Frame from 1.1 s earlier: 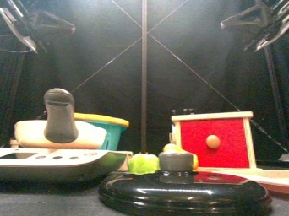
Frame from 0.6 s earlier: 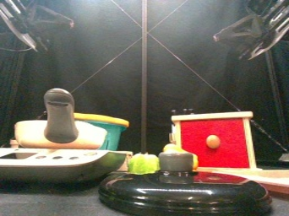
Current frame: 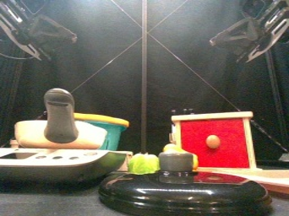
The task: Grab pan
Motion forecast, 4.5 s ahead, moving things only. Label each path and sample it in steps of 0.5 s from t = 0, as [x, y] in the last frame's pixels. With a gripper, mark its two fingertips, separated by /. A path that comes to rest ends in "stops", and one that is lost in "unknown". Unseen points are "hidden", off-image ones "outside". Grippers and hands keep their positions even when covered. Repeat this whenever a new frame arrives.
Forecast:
cream frying pan with gray handle: [61, 128] [61, 128] [61, 128] [61, 128] [61, 128] [61, 128] [58, 128] [45, 128] [47, 128] [49, 128]
robot's left gripper: [68, 34]/[66, 32] [73, 49]/[60, 33] [71, 74]/[57, 57] [71, 93]/[56, 78] [71, 113]/[57, 101] [80, 118]/[67, 111] [78, 130]/[66, 125] [73, 132]/[67, 130] [79, 127]/[73, 124] [81, 120]/[76, 117]
robot's right gripper: [216, 40]/[216, 40] [213, 51]/[212, 51] [212, 56]/[212, 56] [211, 58]/[211, 58] [211, 62]/[211, 62] [211, 62]/[211, 62] [211, 64]/[211, 65] stops

